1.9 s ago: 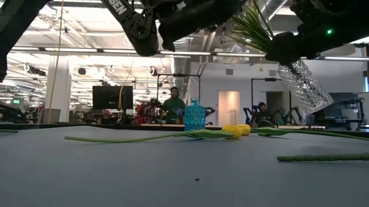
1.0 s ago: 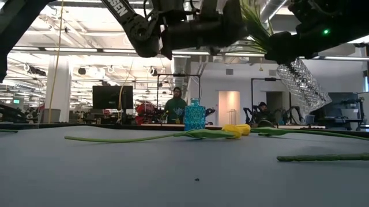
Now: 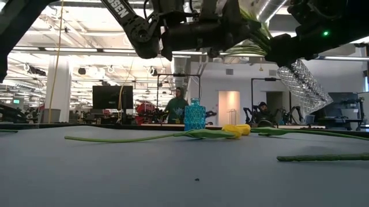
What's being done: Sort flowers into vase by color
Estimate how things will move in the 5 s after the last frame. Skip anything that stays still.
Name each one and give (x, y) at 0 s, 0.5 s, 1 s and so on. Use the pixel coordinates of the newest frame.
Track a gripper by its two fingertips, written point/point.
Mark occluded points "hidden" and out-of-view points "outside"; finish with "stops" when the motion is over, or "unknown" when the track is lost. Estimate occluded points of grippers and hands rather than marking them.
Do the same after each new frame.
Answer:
white flower bunch with dark stem: (264, 39) (264, 39) (268, 39) (270, 37) (270, 36) (268, 36) (266, 37) (258, 37) (254, 38) stops
robot's left gripper: (253, 32)/(260, 25) (256, 32)/(257, 30) (267, 28)/(267, 28) (269, 44)/(269, 44) (268, 45)/(271, 43) (259, 35)/(265, 29) (252, 46)/(258, 42) (221, 55)/(220, 53) (187, 41)/(176, 38) (199, 41)/(195, 45) (200, 25)/(188, 25)

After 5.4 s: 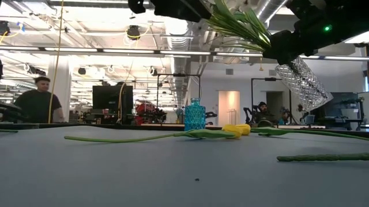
clear cut-glass vase: (300, 79) (300, 79) (301, 79) (301, 85) (301, 95) stops
white flower bunch with dark stem: (251, 37) (239, 32) (238, 33) (239, 33) (238, 39) stops
white flower bunch with dark stem: (271, 45) (269, 45) (270, 45) (271, 50) (269, 58) stops
white tulip: (260, 33) (255, 33) (257, 35) (257, 37) (254, 43) stops
robot's left gripper: (209, 17)/(200, 20) outside (208, 13)/(198, 17) (217, 3)/(200, 13) outside/(205, 3) outside/(195, 6) (211, 13)/(195, 32) (211, 12)/(195, 30) (209, 14)/(190, 31) (203, 19)/(195, 26) (200, 19)/(195, 23)
robot's right gripper: (263, 53)/(272, 50) (263, 53)/(272, 50) (264, 53)/(272, 50) (266, 58)/(275, 56) (265, 64)/(273, 63) stops

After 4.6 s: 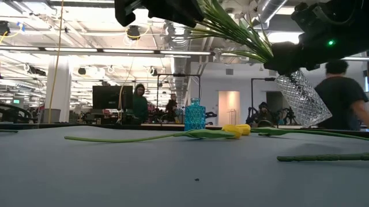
clear cut-glass vase: (300, 95) (300, 95) (297, 99) (294, 104) (291, 106) stops
white flower bunch with dark stem: (236, 40) (236, 40) (235, 41) (234, 41) (228, 41) (212, 40) (188, 50) (171, 74) (202, 72) (167, 97) (159, 129)
white flower bunch with dark stem: (268, 59) (268, 59) (267, 61) (266, 64) stops
white tulip: (253, 44) (253, 44) (252, 45) (251, 47) (247, 49) stops
robot's left gripper: (202, 20)/(196, 25) (201, 19)/(194, 23) (203, 17)/(192, 25) (202, 16)/(191, 22) (206, 5)/(194, 11) outside outside (201, 10)/(186, 14) (213, 28)/(199, 37) (205, 32)/(196, 38) (202, 35)/(196, 39)
robot's right gripper: (264, 64)/(273, 62) (264, 64)/(273, 62) (264, 64)/(273, 62) (262, 65)/(271, 65) (255, 74)/(265, 73) (255, 75)/(264, 74) (256, 69)/(265, 69) stops

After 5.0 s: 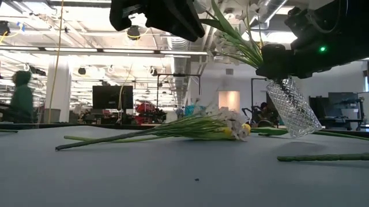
clear cut-glass vase: (291, 104) (293, 105) (300, 101) (330, 79) (334, 69) (309, 74) (293, 71) (290, 56) (316, 105) (308, 106) (314, 105)
white flower bunch with dark stem: (264, 63) (265, 64) (269, 60) (287, 42) (295, 32) (288, 33) (283, 28) (282, 14) (284, 55) (278, 58) (288, 56)
white tulip: (248, 49) (247, 51) (250, 44) (269, 28) (281, 19) (279, 18) (277, 13) (277, 4) (272, 37) (266, 40) (283, 38)
robot's left gripper: (202, 35)/(196, 39) outside outside (149, 24)/(149, 24) (135, 17)/(135, 17) (175, 14)/(175, 14) (231, 44)/(231, 43) (265, 63)/(268, 55) (275, 78)/(291, 72) (276, 77)/(293, 68) (284, 72)/(301, 64)
robot's right gripper: (256, 71)/(266, 70) (257, 72)/(266, 71) (259, 68)/(268, 67) (280, 54)/(283, 54) (303, 13)/(294, 25) (284, 17)/(275, 26) (274, 22)/(264, 31) (275, 2)/(264, 13) (274, 2)/(266, 10) (265, 31)/(259, 38) (273, 35)/(262, 50)

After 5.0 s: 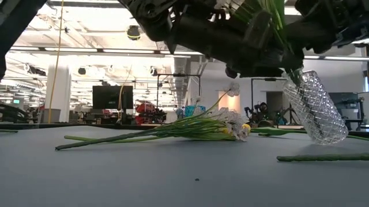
clear cut-glass vase: (314, 105) (316, 105) (315, 105) (311, 106) (314, 107) (314, 106) (307, 97) (299, 87) (294, 82) (295, 94) (296, 95)
white flower bunch with dark stem: (288, 56) (295, 56) (292, 56) (284, 57) (283, 58) (283, 58) (284, 50) (285, 43) (286, 39) (289, 50) (290, 50)
white tulip: (283, 38) (290, 36) (286, 37) (279, 38) (277, 39) (277, 39) (281, 33) (285, 26) (289, 23) (293, 33) (294, 34)
robot's left gripper: (284, 72)/(301, 64) (288, 64)/(304, 53) (285, 64)/(300, 52) (285, 64)/(300, 52) (285, 64)/(299, 53) (285, 64)/(299, 53) (281, 67)/(294, 58) (246, 68)/(251, 66) (192, 62)/(194, 67) (157, 65)/(161, 58) (157, 102)/(165, 91)
robot's right gripper: (273, 35)/(262, 50) (298, 41)/(286, 55) (314, 57)/(301, 71) (294, 76)/(284, 83) (285, 79)/(275, 82) (283, 80)/(277, 82) (288, 71)/(281, 74) (280, 51)/(275, 57) (278, 50)/(274, 55) (282, 60)/(277, 65) (284, 59)/(278, 64)

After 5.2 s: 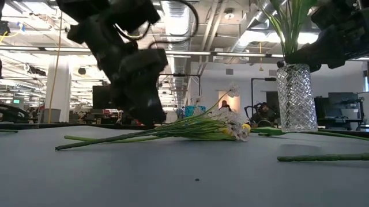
clear cut-glass vase: (296, 95) (296, 97) (297, 99) (297, 101) (297, 101) (297, 100) (296, 99) (296, 98) (295, 95) (293, 90) (291, 88)
white flower bunch with dark stem: (159, 128) (159, 129) (160, 129) (160, 129) (160, 129) (166, 104) (178, 56) (182, 39) hidden (192, 5) (225, 9)
robot's left gripper: (153, 126)/(163, 121) (153, 127)/(161, 125) (155, 126)/(157, 113) (159, 144)/(164, 133) (159, 150)/(164, 146) (172, 126)/(172, 126) (166, 64)/(167, 63) (203, 23)/(203, 23) (203, 17)/(204, 17) (201, 11)/(201, 11) (232, 12)/(232, 12)
robot's right gripper: (284, 59)/(278, 64) (283, 62)/(277, 67) (283, 64)/(277, 68) (284, 67)/(278, 71) (284, 66)/(278, 70) (284, 66)/(278, 70) (283, 64)/(277, 69) (283, 63)/(277, 68) (283, 62)/(277, 66) (282, 52)/(276, 58) (282, 52)/(275, 57)

